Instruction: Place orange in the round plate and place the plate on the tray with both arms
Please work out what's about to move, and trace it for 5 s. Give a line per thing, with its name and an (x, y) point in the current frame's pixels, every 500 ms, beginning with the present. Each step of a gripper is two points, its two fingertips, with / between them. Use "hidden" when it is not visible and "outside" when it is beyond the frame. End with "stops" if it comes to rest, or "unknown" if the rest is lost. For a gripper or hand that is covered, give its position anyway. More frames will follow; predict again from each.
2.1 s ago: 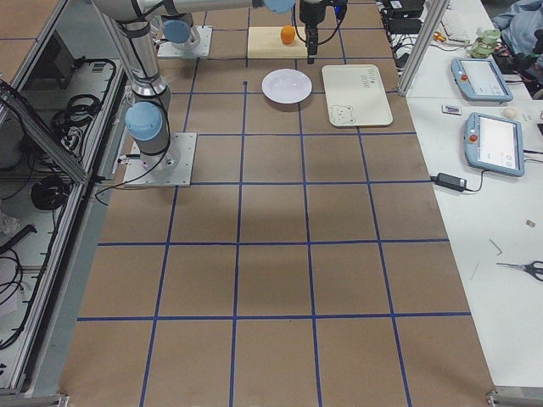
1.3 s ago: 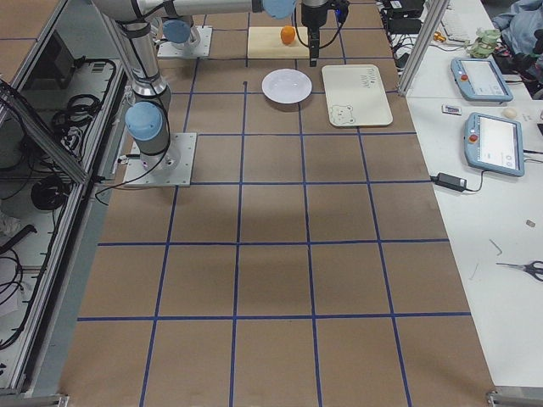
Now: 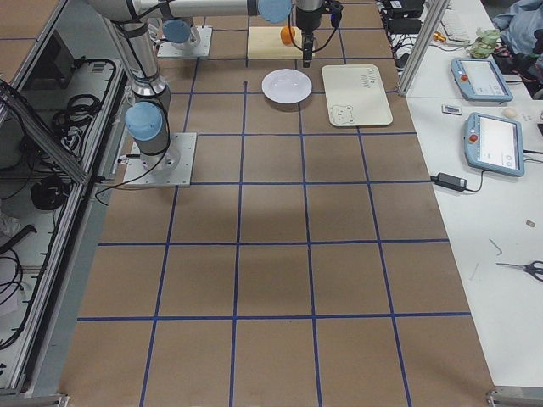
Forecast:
robot's left gripper: outside outside outside (294, 4)/(296, 13) (290, 18)/(292, 28) (290, 22)/(293, 32) (292, 25)/(295, 34) (292, 25)/(295, 34) (290, 27)/(294, 36) (287, 32)/(290, 39) (293, 31)/(296, 38)

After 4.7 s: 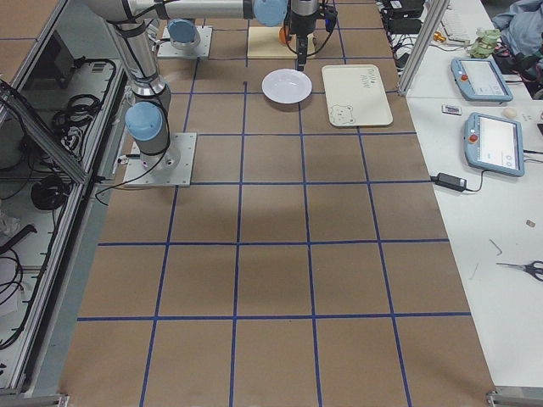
orange: (287, 35) (289, 46) (291, 58) (289, 70) (290, 81) (292, 84) (292, 84) (291, 84) (291, 84) hidden hidden
robot's left gripper: (288, 32)/(290, 39) (299, 33)/(303, 40) (296, 52)/(302, 59) (287, 67)/(293, 75) (288, 73)/(295, 81) (297, 57)/(305, 66) (309, 20)/(315, 30) outside outside outside outside
robot's right gripper: (300, 53)/(300, 70) (300, 54)/(300, 70) (300, 54)/(300, 71) (300, 57)/(300, 73) (299, 57)/(300, 73) (299, 58)/(299, 74) (310, 60)/(310, 77) (307, 72)/(307, 91) (298, 87)/(297, 106) (292, 88)/(291, 107) (290, 87)/(288, 106)

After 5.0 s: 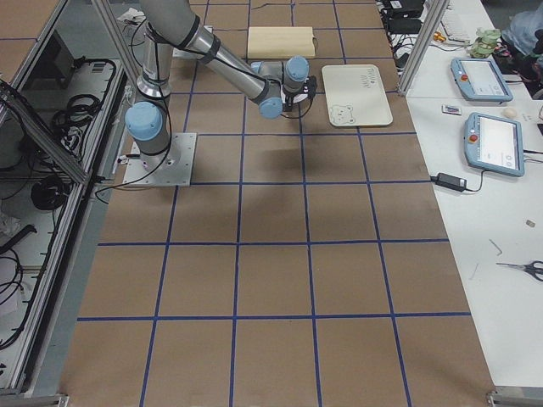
white round plate: (287, 86) (287, 86) (287, 86) (286, 84) hidden hidden hidden hidden (355, 81) (355, 85) (355, 86)
robot's right gripper: (290, 87)/(288, 106) (290, 90)/(288, 108) (290, 92)/(288, 107) (288, 92)/(287, 104) (289, 97)/(288, 99) (302, 91)/(302, 92) (330, 82)/(330, 84) (354, 90)/(354, 91) (352, 96)/(351, 99) (358, 87)/(356, 104) (339, 67)/(342, 83)

